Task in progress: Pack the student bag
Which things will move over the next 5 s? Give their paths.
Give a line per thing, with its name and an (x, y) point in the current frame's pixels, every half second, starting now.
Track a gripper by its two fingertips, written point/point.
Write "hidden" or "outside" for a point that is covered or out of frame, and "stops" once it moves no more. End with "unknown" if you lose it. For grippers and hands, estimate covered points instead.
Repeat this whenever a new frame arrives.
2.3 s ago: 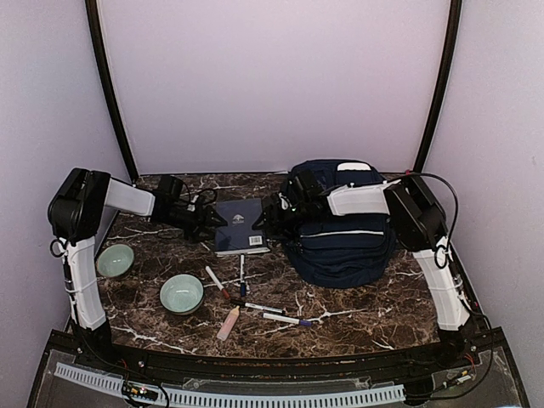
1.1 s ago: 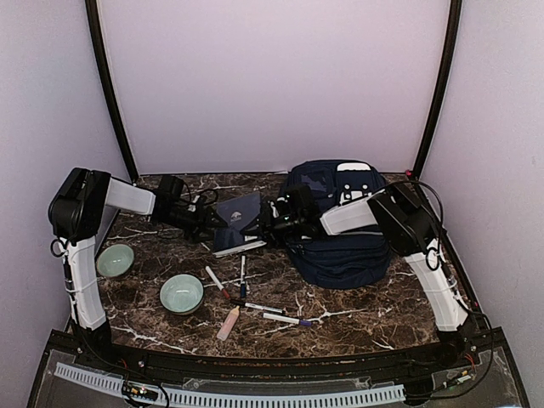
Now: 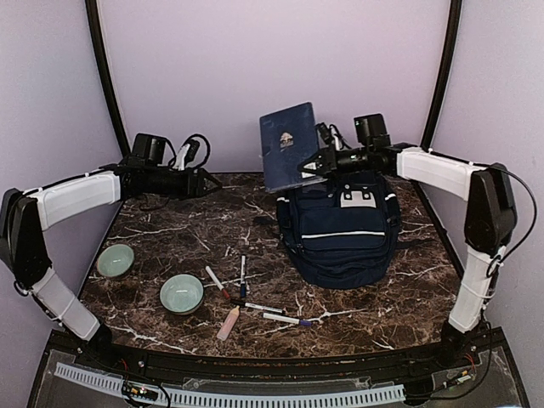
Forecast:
dark blue book: (291, 147) (382, 149) (417, 170) (421, 187) (421, 190) (421, 189) (419, 177) (411, 174) (395, 207) (367, 248) (340, 264)
robot's left gripper: (208, 191)/(222, 188) (292, 189)/(305, 201) (337, 244)/(348, 262) (344, 250)/(356, 267) (344, 255)/(351, 268) (343, 257)/(347, 265) (347, 248)/(349, 250) (346, 205)/(347, 206) (339, 175)/(341, 176) (340, 173)/(341, 174) (337, 163)/(339, 163)
robot's right gripper: (300, 169)/(302, 171) (405, 161)/(407, 164) (422, 204)/(426, 207) (424, 208)/(428, 210) (424, 210)/(427, 212) (424, 209)/(428, 212) (428, 196)/(432, 198) (425, 203)/(427, 202) (419, 238)/(420, 234) (391, 275)/(392, 270) (364, 275)/(365, 274)

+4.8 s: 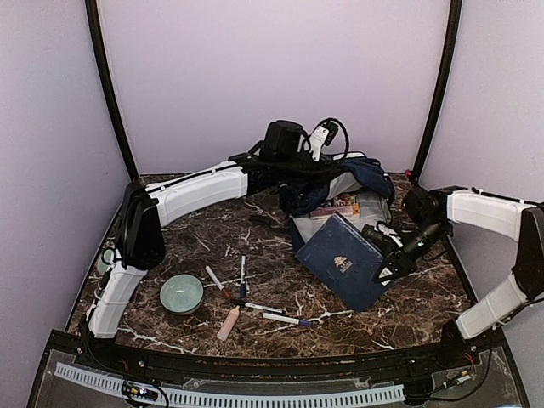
dark blue book: (346, 261) (330, 269) (334, 247) (335, 233) (337, 223) (341, 214) (341, 205) (344, 207) (349, 213) (350, 213) (349, 207)
navy backpack: (338, 212) (337, 212) (337, 212) (337, 213) (337, 214) (338, 214) (338, 213) (342, 216) (347, 222) stops
robot's left gripper: (339, 167)/(340, 168) (336, 165)/(338, 166) (336, 164)/(338, 165) (340, 168)/(341, 170) (340, 172)/(343, 173) (342, 174)/(344, 175) (343, 174)/(345, 176) (346, 172)/(348, 173) (349, 177)/(351, 178) (347, 177)/(349, 178) (343, 173)/(345, 175)
robot's right gripper: (375, 280)/(375, 276) (355, 282)/(356, 283) (356, 256)/(356, 259) (351, 242)/(351, 247) (350, 241)/(351, 246) (349, 217)/(349, 222) (344, 202)/(347, 212) (357, 212)/(368, 224) (367, 242)/(379, 243) (365, 241)/(365, 241) (372, 224)/(372, 223)

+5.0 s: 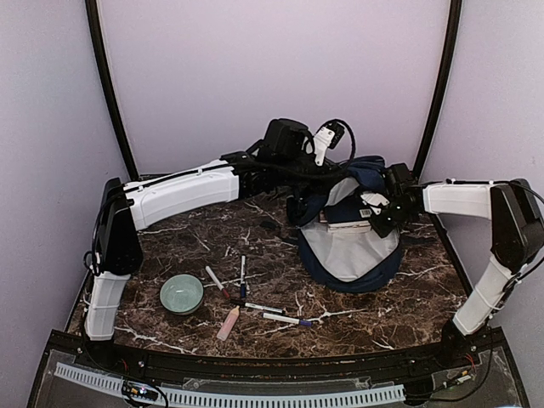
navy backpack: (348, 223) (348, 224) (347, 224) (345, 226) (334, 226) (315, 224) (305, 224) stops
robot's left gripper: (343, 174)/(345, 175) (344, 178)/(346, 179) (341, 189)/(342, 191) (339, 218)/(341, 220) (339, 239)/(340, 240) (336, 236)/(344, 244) (304, 214)/(322, 230) (246, 268)/(257, 276) (247, 273)/(261, 283) (254, 261)/(267, 270) (255, 262)/(257, 263)
robot's right gripper: (372, 225)/(373, 224) (364, 243)/(367, 238) (409, 235)/(412, 227) (427, 199)/(434, 201) (382, 216)/(390, 217) (327, 193)/(336, 191) (352, 151)/(363, 150) (305, 222)/(311, 216) (296, 223)/(303, 221) (302, 213)/(309, 213) (302, 213)/(309, 214)

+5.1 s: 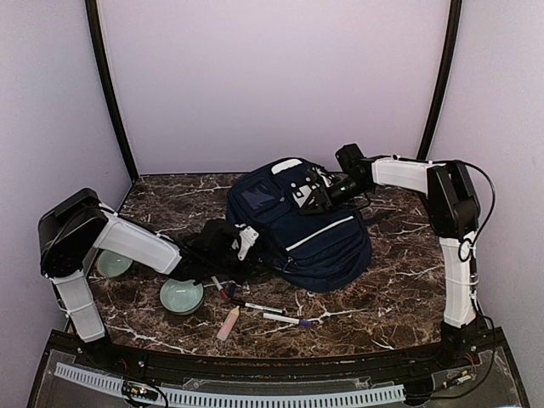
navy backpack: (302, 224) (302, 224) (302, 224) (302, 224) (302, 224) (303, 223) (306, 220) (306, 218) stops
robot's left gripper: (255, 261)/(256, 262) (251, 264)/(255, 268) (252, 262)/(260, 271) (259, 264)/(260, 266) (279, 280)/(280, 281) (312, 286)/(313, 287) (339, 277)/(343, 285) (305, 250)/(310, 267) (306, 254)/(309, 269) (310, 260)/(311, 268) (330, 255)/(330, 256)
robot's right gripper: (302, 213)/(309, 214) (302, 213)/(309, 214) (302, 213)/(309, 214) (302, 214)/(309, 214) (302, 213)/(308, 214) (304, 209)/(310, 210) (365, 199)/(374, 197) (360, 259)/(365, 248) (355, 275)/(359, 265) (359, 270)/(364, 261) (366, 264)/(373, 255)

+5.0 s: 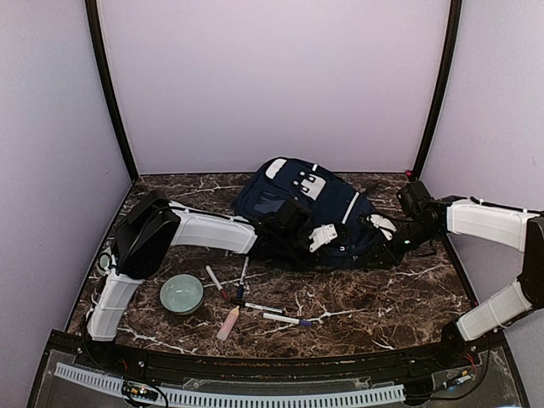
navy backpack: (309, 215) (310, 213) (312, 212) (312, 212) (312, 212) (313, 213) (307, 219) (296, 221) stops
robot's left gripper: (327, 257)/(327, 258) (341, 250)/(342, 250) (347, 247)/(347, 248) (348, 248)/(348, 248) (349, 247)/(349, 247) (345, 255)/(346, 255) (312, 262)/(312, 262) (280, 245)/(289, 257) (318, 252)/(325, 266) (327, 262)/(330, 270) (328, 271)/(328, 271)
robot's right gripper: (365, 265)/(372, 255) (370, 257)/(380, 246) (369, 248)/(378, 241) (371, 246)/(376, 243) (375, 246)/(376, 245) (383, 247)/(384, 246) (382, 256)/(382, 255) (348, 270)/(348, 269) (342, 273)/(342, 272) (341, 273)/(342, 272) (360, 258)/(360, 258)

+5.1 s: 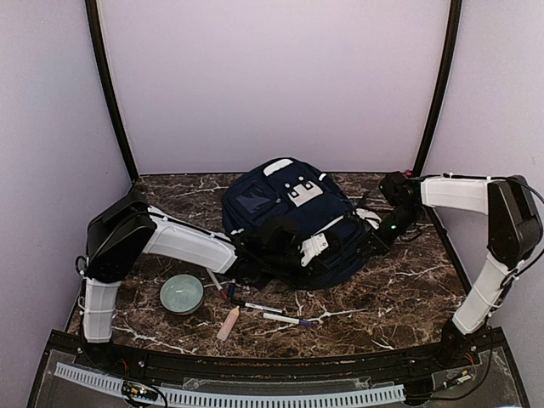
navy backpack: (295, 223) (295, 225) (296, 231) (296, 232) (294, 230) (292, 228) (299, 226) (303, 225) (303, 224) (303, 223) (309, 222)
robot's left gripper: (327, 271)/(327, 272) (320, 276)/(320, 277) (314, 287)/(314, 287) (308, 291)/(308, 292) (307, 288)/(308, 289) (305, 284)/(305, 285) (271, 265)/(275, 277) (309, 251)/(315, 270) (321, 263)/(322, 265) (323, 261)/(324, 264) (345, 256)/(346, 259)
robot's right gripper: (362, 255)/(362, 255) (364, 246)/(364, 245) (376, 238)/(376, 237) (369, 225)/(369, 224) (363, 220)/(363, 220) (358, 217)/(359, 216) (371, 224)/(372, 223) (372, 228)/(373, 228) (371, 230)/(371, 230) (366, 224)/(367, 223) (385, 214)/(395, 207)

